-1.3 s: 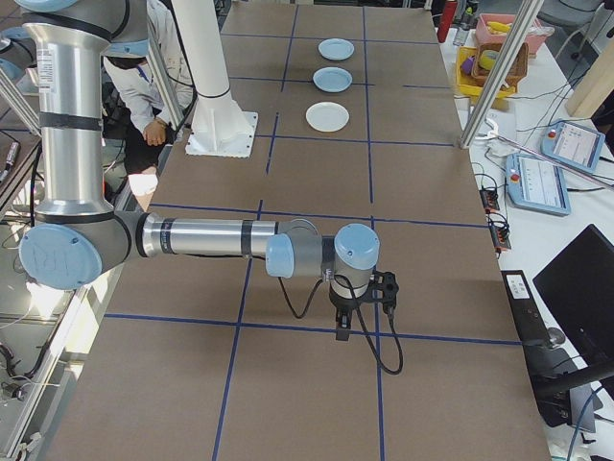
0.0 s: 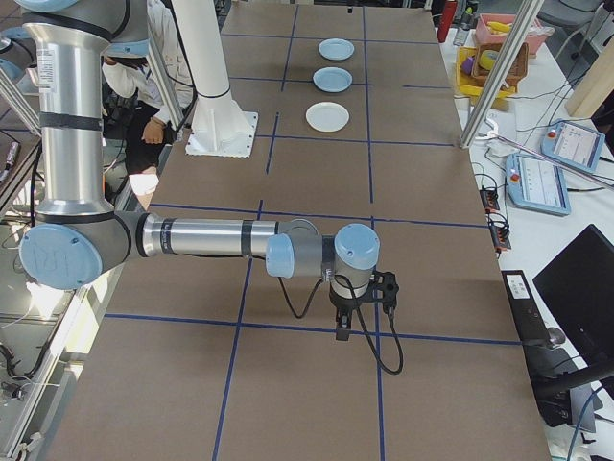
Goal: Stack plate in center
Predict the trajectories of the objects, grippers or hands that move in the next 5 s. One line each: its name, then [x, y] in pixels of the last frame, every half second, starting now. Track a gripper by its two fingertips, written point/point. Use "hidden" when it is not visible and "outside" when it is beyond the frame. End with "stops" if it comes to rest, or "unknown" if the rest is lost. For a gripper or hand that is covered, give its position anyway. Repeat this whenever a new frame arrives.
light blue plate: [336, 49] [336, 49] [336, 49] [336, 49] [336, 49] [337, 48] [341, 45] [344, 42] [343, 48] [337, 65] [333, 73]
left gripper: [350, 13]/[350, 11] [346, 24]/[346, 21] [341, 34]/[341, 31] [337, 41]/[337, 38] [336, 42]/[336, 39] [337, 41]/[337, 39] [339, 38]/[339, 36] [341, 34]/[341, 32] [340, 40]/[340, 38] [334, 55]/[334, 53] [332, 69]/[332, 67]

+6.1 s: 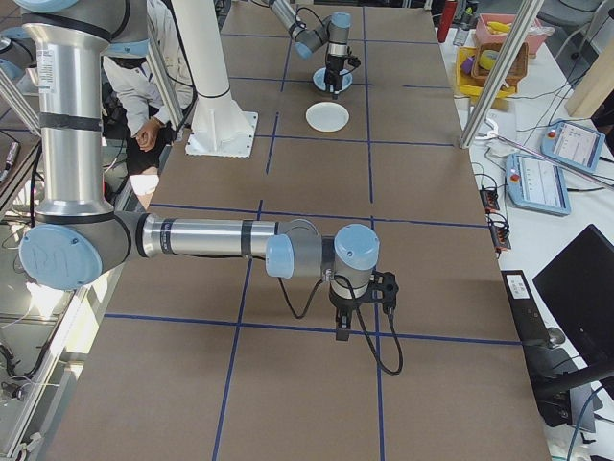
white plate: [327, 116] [327, 116] [327, 116] [329, 111] [330, 101] [331, 87] [332, 73] [332, 73] stops
left gripper: [335, 99]/[335, 94] [329, 105]/[329, 100] [326, 106]/[326, 103] [324, 101]/[324, 99] [325, 91]/[325, 89] [327, 77]/[327, 75] [330, 63]/[330, 61] [333, 56]/[333, 53] [336, 50]/[336, 47] [340, 36]/[340, 32] [342, 25]/[342, 21]

